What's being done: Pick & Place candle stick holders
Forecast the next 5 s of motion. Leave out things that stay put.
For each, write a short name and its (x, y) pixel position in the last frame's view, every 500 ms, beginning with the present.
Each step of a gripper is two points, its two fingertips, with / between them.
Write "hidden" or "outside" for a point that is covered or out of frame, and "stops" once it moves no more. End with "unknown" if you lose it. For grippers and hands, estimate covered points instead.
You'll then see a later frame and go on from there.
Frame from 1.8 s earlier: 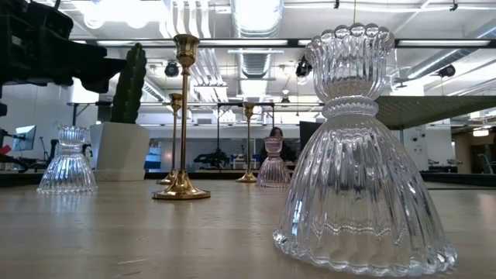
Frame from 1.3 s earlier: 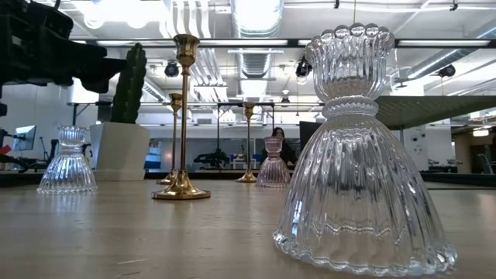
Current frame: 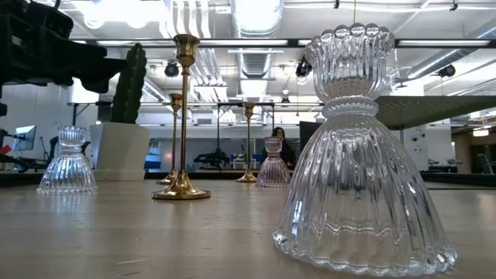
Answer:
brass candlestick holder: hidden hidden hidden (459, 32) (335, 1) (331, 22) (348, 33) (346, 33) hidden hidden hidden
robot's right gripper: outside outside outside outside outside outside (358, 19)/(358, 19) (352, 0)/(352, 0) outside (364, 33)/(364, 33) (370, 54)/(370, 54)

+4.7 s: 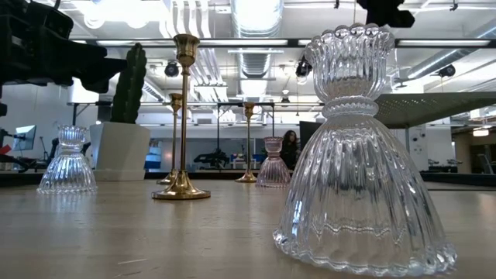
robot's right gripper: (365, 39)/(365, 39) (376, 57)/(376, 57) (366, 39)/(366, 39) (370, 55)/(370, 55) (371, 56)/(371, 56) (370, 55)/(374, 59) (367, 50)/(375, 57) (367, 22)/(374, 31) outside/(442, 6) (400, 52)/(404, 60) (391, 74)/(395, 79)

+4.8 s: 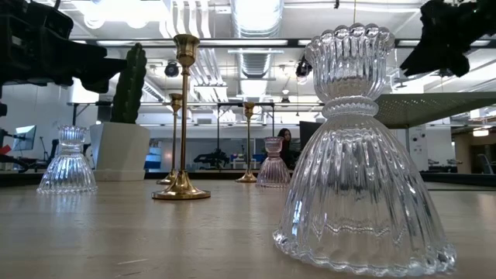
robot's right gripper: (400, 71)/(403, 76) (381, 77)/(386, 81) (364, 88)/(369, 91) (355, 91)/(359, 93) (356, 98)/(356, 98) (369, 100)/(369, 100) (368, 95)/(368, 95) (348, 87)/(348, 87) (359, 92)/(360, 92) (368, 101)/(368, 101) (365, 104)/(366, 104)

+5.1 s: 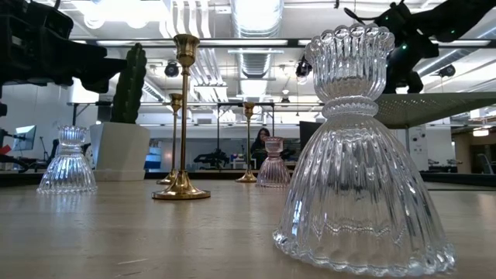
robot's right gripper: (366, 103)/(366, 103) (366, 103)/(366, 103) (363, 104)/(369, 105) (364, 101)/(382, 101) (382, 58)/(397, 63) (394, 34)/(401, 48) (419, 56)/(428, 62) (434, 53)/(438, 54) (449, 71)/(449, 71) (452, 95)/(452, 95) (447, 106)/(447, 106)

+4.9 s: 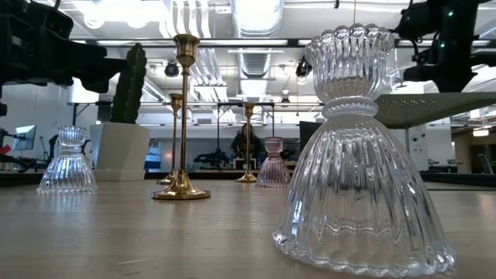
perforated metal shelf: (424, 112) (424, 112) (424, 112) (424, 112) (423, 112) (417, 112) (409, 112) stops
robot's right gripper: (446, 106)/(446, 106) (444, 116)/(444, 116) (441, 123)/(441, 123) (439, 129)/(439, 129) (429, 127)/(429, 127) (425, 127)/(425, 127) (417, 126)/(417, 126) (415, 121)/(415, 121) (443, 55)/(443, 55) outside outside

